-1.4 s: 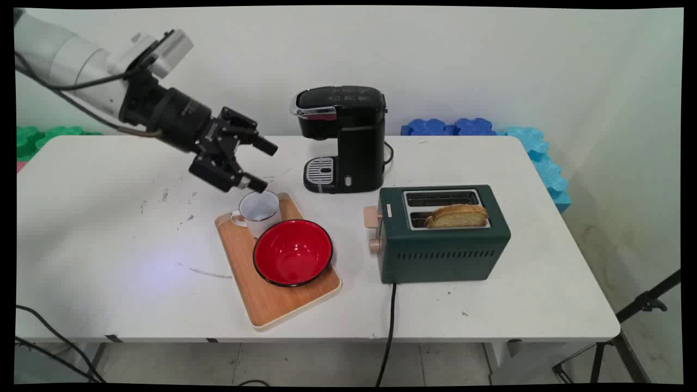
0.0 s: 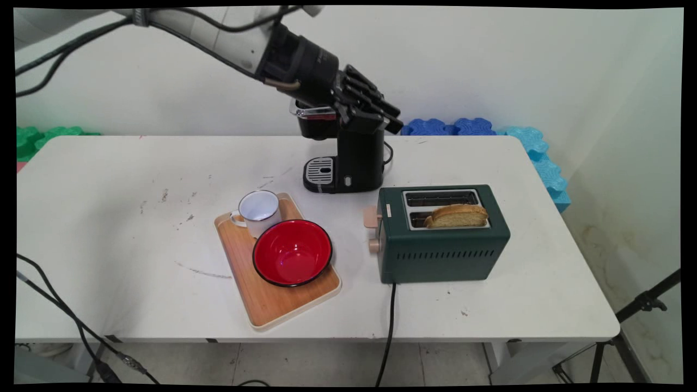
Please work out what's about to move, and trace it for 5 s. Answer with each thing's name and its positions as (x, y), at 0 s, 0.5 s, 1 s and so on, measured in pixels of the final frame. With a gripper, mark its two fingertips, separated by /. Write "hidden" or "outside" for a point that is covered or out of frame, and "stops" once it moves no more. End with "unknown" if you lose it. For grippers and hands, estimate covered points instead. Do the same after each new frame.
black robot gripper: (400, 124)/(395, 131) (391, 149)/(386, 154) (378, 173)/(374, 179) (371, 190)/(367, 196) (368, 203)/(364, 208) (371, 205)/(366, 211) (372, 209)/(368, 214) (372, 215)/(368, 220) (369, 221)/(365, 226) (368, 225)/(364, 230) (367, 227)/(363, 232)

